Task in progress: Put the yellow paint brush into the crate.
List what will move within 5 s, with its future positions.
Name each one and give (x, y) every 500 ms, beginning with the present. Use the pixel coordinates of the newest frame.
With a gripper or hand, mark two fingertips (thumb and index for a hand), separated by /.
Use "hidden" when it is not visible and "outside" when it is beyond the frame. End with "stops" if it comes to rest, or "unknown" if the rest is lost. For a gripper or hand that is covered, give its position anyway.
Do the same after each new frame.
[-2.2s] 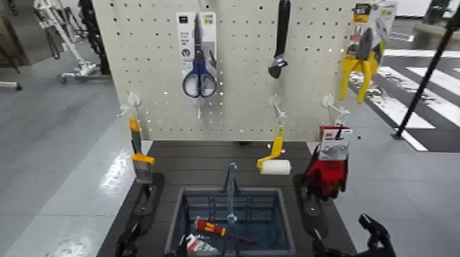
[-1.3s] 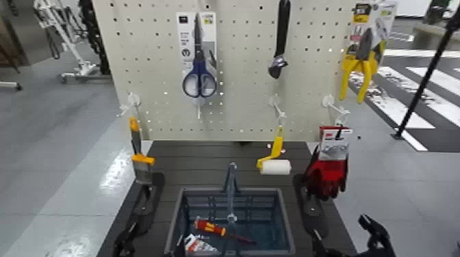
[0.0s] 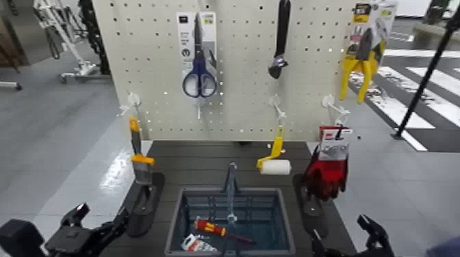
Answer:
yellow paint brush: (141, 155) (141, 155) (141, 155) (141, 155) (141, 155) (141, 155) (141, 155) (141, 155) (148, 155) (154, 153) (156, 153)
hand in image (person's right hand) on the left: outside outside (348, 125)/(343, 126) outside outside outside (347, 126)/(342, 130) (350, 148)/(345, 153) (363, 159)/(355, 164) (396, 161)/(385, 167) (407, 167)/(395, 172)
hand in image (person's left hand, with watch) on the right: outside outside (440, 190)/(438, 198) (418, 156)/(418, 164) (429, 157)/(431, 167) (432, 182)/(431, 191) (439, 206)/(439, 214) (452, 229)/(454, 236) outside outside outside
robot's left gripper: (89, 211)/(127, 215) (75, 192)/(108, 198) (72, 177)/(100, 183) (84, 162)/(107, 171) (103, 147)/(121, 157) (125, 141)/(142, 152) (134, 138)/(150, 150) (141, 138)/(156, 150) (152, 139)/(161, 147) (162, 141)/(164, 142) (162, 140)/(164, 142)
robot's right gripper: (314, 238)/(360, 222) (312, 237)/(358, 221) (309, 237)/(354, 219) (304, 234)/(348, 217) (298, 232)/(341, 214) (295, 230)/(337, 212) (292, 229)/(334, 211) stops

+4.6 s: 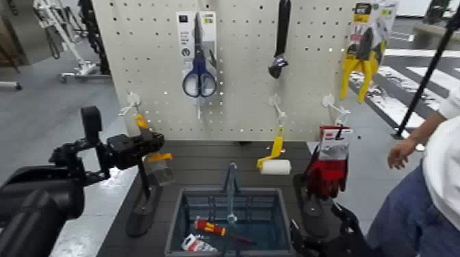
yellow paint brush: (155, 152) (156, 153) (154, 156) (157, 156) (154, 149) (149, 139) (147, 128) (156, 139) (165, 158) (179, 180) (192, 199)
hand in image (person's right hand) on the left: (403, 162)/(392, 168) (408, 168)/(396, 174) (411, 169)/(400, 175) (411, 168)/(401, 174) (410, 166)/(398, 171) (405, 164)/(394, 170) (403, 164)/(393, 170) (395, 151)/(390, 157) outside outside outside
robot's left gripper: (162, 140)/(164, 142) (162, 141)/(164, 142) (160, 144)/(162, 146) (163, 144)/(164, 146) (163, 135)/(165, 137) (157, 121)/(159, 123) (158, 112)/(160, 115) (166, 122)/(168, 124) (175, 141)/(177, 143) (191, 164)/(192, 166) (200, 186)/(201, 188)
robot's right gripper: (292, 229)/(333, 210) (293, 229)/(334, 210) (295, 230)/(336, 211) (296, 230)/(338, 212) stops

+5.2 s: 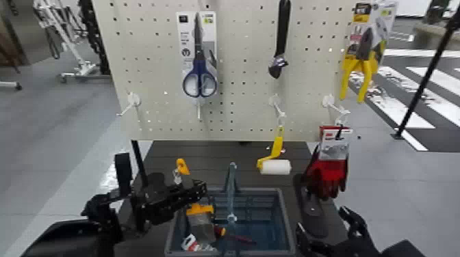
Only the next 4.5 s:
yellow paint brush: (197, 205) (202, 215) (206, 224) (211, 223) stops
hand in image (person's right hand) on the left: outside outside (84, 106)/(79, 111) (58, 138)/(54, 143) (87, 137)/(85, 144) (125, 104)/(131, 113) (129, 105)/(132, 112) (126, 107)/(132, 110) (124, 110)/(134, 110) (121, 111)/(134, 111)
robot's left gripper: (205, 188)/(206, 190) (212, 193)/(214, 195) (209, 193)/(217, 204) (201, 188)/(215, 208) (190, 182)/(210, 204) (171, 182)/(200, 203) (162, 191)/(196, 209) (162, 209)/(200, 225) (159, 216)/(199, 230) (160, 216)/(200, 230)
robot's right gripper: (298, 232)/(340, 213) (297, 231)/(339, 213) (297, 231)/(339, 212) (297, 231)/(340, 213) (300, 231)/(342, 213) (304, 233)/(348, 214) (311, 233)/(356, 217) (314, 234)/(360, 218) (316, 234)/(363, 218) (317, 234)/(364, 218)

